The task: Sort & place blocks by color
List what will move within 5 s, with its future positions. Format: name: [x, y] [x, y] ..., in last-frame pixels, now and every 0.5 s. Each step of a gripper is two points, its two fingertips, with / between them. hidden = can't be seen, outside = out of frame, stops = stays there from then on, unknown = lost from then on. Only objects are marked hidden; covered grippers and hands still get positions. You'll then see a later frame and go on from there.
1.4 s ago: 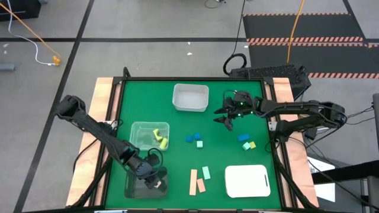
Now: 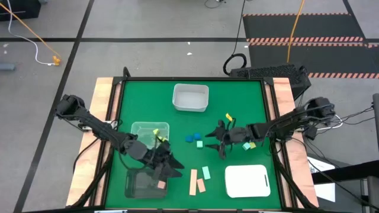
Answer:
mint green cube: [200, 144] [200, 144] [200, 144] [201, 138] [204, 121] [205, 112] [203, 110] [204, 108] [203, 105] [199, 96] [192, 98]
robot's left gripper: [184, 168]/[182, 176] [187, 157]/[183, 168] [188, 156]/[184, 167] [193, 141]/[191, 150] [195, 117]/[197, 121] [196, 112]/[200, 113] [200, 111]/[203, 111] [201, 109]/[203, 109] [201, 107]/[202, 106] [196, 92]/[198, 91] [188, 97]/[191, 97]
robot's right gripper: [205, 145]/[205, 137] [199, 147]/[200, 139] [197, 149]/[197, 142] [196, 144]/[197, 140] [203, 121]/[204, 116] [201, 114]/[202, 109] [200, 114]/[201, 109] [200, 112]/[201, 107] [200, 112]/[201, 105] [207, 111]/[209, 102] [227, 119]/[232, 114]

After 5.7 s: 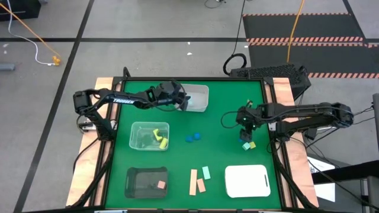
blue rectangular block: [243, 138] [243, 138] [243, 138] hidden hidden hidden hidden hidden hidden [220, 124] [226, 155]
robot's left gripper: [186, 94]/[190, 97] [189, 93]/[192, 96] [190, 94]/[193, 97] [191, 96]/[194, 100] [192, 97]/[195, 101] stops
robot's right gripper: [239, 134]/[241, 127] [241, 143]/[241, 136] [242, 145]/[242, 137] [240, 145]/[241, 135] [236, 141]/[236, 132] [234, 140]/[235, 130] [234, 137]/[236, 128] [234, 135]/[235, 132] [225, 127]/[226, 123] [213, 113]/[215, 110] [225, 161]/[224, 160]

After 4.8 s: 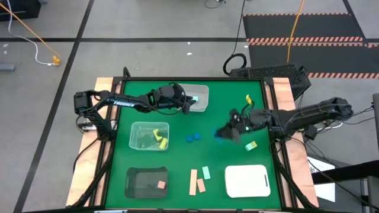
blue rectangular block: [217, 136] [240, 183] [242, 186] stops
blue triangular block: [189, 139] [189, 139] [189, 139] [189, 139] [189, 139] [188, 139] [189, 138] [191, 135] [196, 128] [196, 123] [196, 118]
robot's left gripper: [192, 98]/[195, 102] [195, 106]/[197, 109] [196, 130]/[197, 135] [190, 137]/[189, 143] [191, 135]/[190, 145] [190, 132]/[190, 141] [189, 137]/[189, 142] [194, 133]/[194, 138] [196, 126]/[196, 132] [194, 118]/[195, 124] [196, 114]/[197, 120]
robot's right gripper: [215, 138]/[215, 137] [238, 185]/[239, 183] [245, 189]/[248, 185] [245, 188]/[249, 182] [241, 184]/[245, 179] [238, 181]/[240, 175] [238, 181]/[239, 174] [235, 178]/[236, 171] [216, 150]/[218, 143] [206, 120]/[206, 119] [195, 120]/[195, 119]

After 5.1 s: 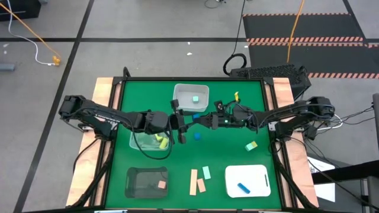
blue triangular block: [196, 117] [196, 117] hidden hidden hidden [237, 192] stops
robot's left gripper: [196, 115]/[198, 121] [197, 115]/[198, 121] [196, 113]/[198, 124] [193, 116]/[197, 126] [191, 129]/[194, 138] [190, 147]/[193, 154] [190, 160]/[187, 170] [191, 166]/[186, 175] [190, 166]/[186, 177] [196, 152]/[199, 161] [193, 157]/[201, 164]
robot's right gripper: [193, 120]/[193, 118] [192, 118]/[192, 118] [193, 120]/[193, 119] [219, 146]/[219, 145] [243, 181]/[244, 179] [243, 187]/[246, 182] [236, 188]/[237, 182] [222, 174]/[224, 168] [213, 158]/[216, 152] [210, 151]/[212, 143] [211, 151]/[212, 142]

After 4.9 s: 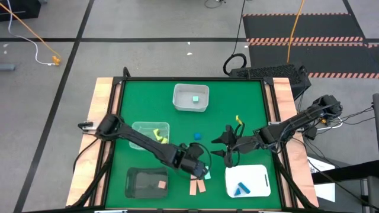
long pink plank: [193, 182] [193, 182] [193, 182] [192, 181] [191, 178] [195, 172] [196, 175] [196, 175] [196, 175] [196, 174] [196, 171]
robot's left gripper: [196, 156]/[203, 163] [188, 167]/[197, 170] [189, 172]/[198, 175] [185, 171]/[192, 174] [188, 167]/[192, 168] [195, 162]/[195, 162] [197, 163]/[202, 166] [195, 166]/[203, 170] [193, 166]/[200, 170] [194, 167]/[201, 172] [194, 162]/[197, 165]

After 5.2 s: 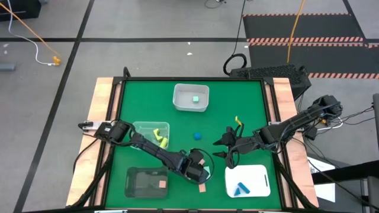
long pink plank: [195, 170] [194, 164] [187, 148] [159, 164] [140, 185] [145, 184] [149, 183] stops
robot's left gripper: [194, 161]/[198, 165] [195, 155]/[198, 158] [189, 141]/[192, 145] [160, 159]/[163, 163] [143, 177]/[146, 182] [146, 174]/[152, 181] [153, 162]/[157, 167] [178, 154]/[181, 160] [187, 143]/[190, 148] [188, 134]/[192, 139] [191, 131]/[194, 136]
robot's right gripper: [212, 153]/[213, 145] [212, 153]/[213, 145] [212, 153]/[213, 144] [212, 153]/[213, 145] [212, 153]/[213, 145] [212, 153]/[213, 145] [212, 153]/[213, 145] [212, 153]/[213, 145] [208, 153]/[208, 144] [205, 147]/[205, 139] [208, 128]/[212, 122]

